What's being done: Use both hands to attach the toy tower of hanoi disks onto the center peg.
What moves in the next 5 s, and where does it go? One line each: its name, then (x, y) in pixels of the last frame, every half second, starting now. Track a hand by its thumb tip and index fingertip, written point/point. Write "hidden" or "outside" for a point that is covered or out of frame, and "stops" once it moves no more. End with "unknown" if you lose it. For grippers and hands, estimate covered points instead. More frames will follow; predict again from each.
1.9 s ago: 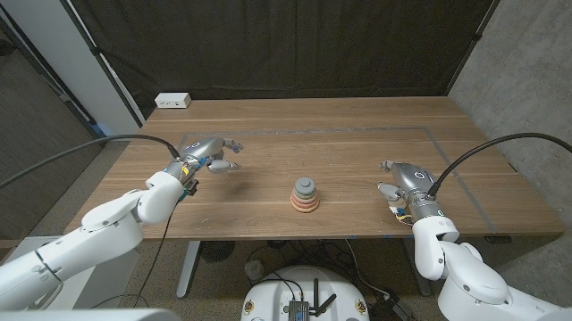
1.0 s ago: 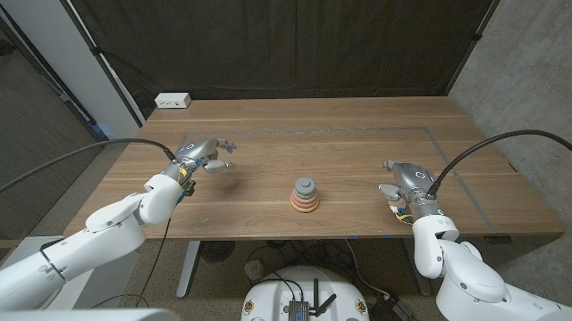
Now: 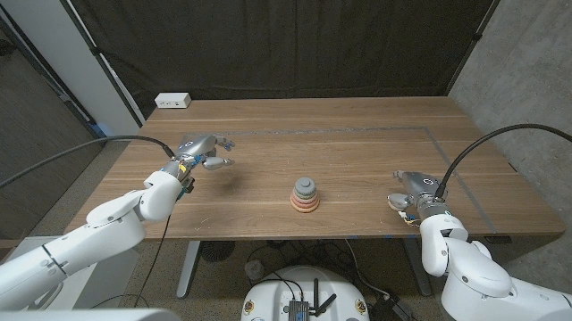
right robot hand: (388, 197)/(393, 177) (388, 198)/(395, 179) (389, 199)/(396, 181) (389, 200)/(398, 184) (389, 202)/(398, 188) (390, 206)/(399, 192) (389, 209)/(399, 195) stops

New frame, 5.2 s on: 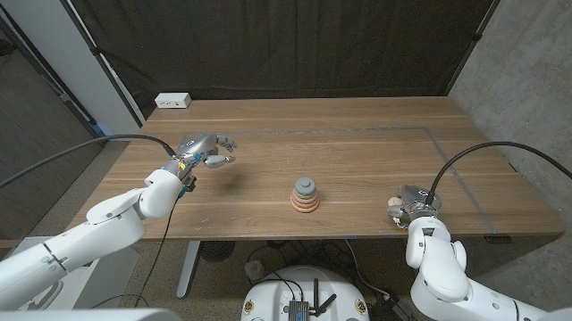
small beige toy disk: (395, 204) (396, 204) (397, 199) (396, 192) (394, 186) (387, 182) (376, 177) (366, 173) (355, 169) (345, 166) (332, 164)
right robot hand: (390, 210)/(398, 197) (391, 209)/(398, 196) (391, 204)/(398, 191) (391, 198)/(397, 184) (388, 193)/(394, 178) (382, 189)/(387, 173) (373, 186)/(375, 169) (364, 182)/(365, 164) (354, 179)/(352, 160) (345, 176)/(341, 157) (333, 173)/(327, 155)

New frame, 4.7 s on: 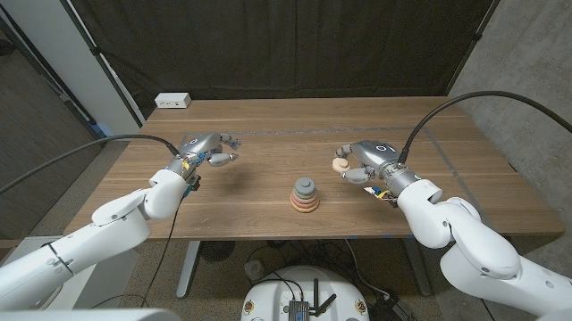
small beige toy disk: (341, 165) (326, 163) (315, 164) (310, 166) (306, 169) (303, 172) (304, 176) (304, 178) stops
right robot hand: (341, 175)/(337, 156) (328, 172)/(321, 154) (318, 173)/(309, 154) (312, 175)/(304, 156) (309, 178)/(300, 159) (306, 181)/(298, 162) (306, 184)/(298, 166) (307, 186)/(299, 169) stops

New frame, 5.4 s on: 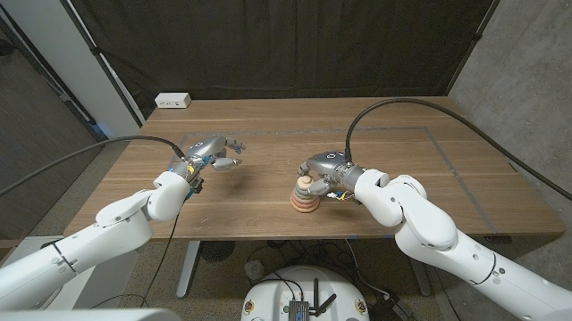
left robot hand: (241, 161)/(245, 148) (241, 160)/(245, 148) (240, 160)/(244, 147) (240, 160)/(243, 146) (240, 158)/(242, 145) (239, 156)/(241, 142) (239, 154)/(240, 141) (240, 154)/(240, 139) (241, 151)/(239, 137) (240, 148)/(237, 134) (241, 146)/(238, 132)
right robot hand: (309, 190)/(299, 174) (310, 190)/(300, 174) (310, 190)/(301, 172) (311, 189)/(302, 170) (316, 187)/(309, 167) (328, 182)/(321, 164) (342, 178)/(337, 160) (358, 174)/(355, 156) (370, 168)/(368, 151) (376, 162)/(374, 145) (375, 160)/(374, 143)

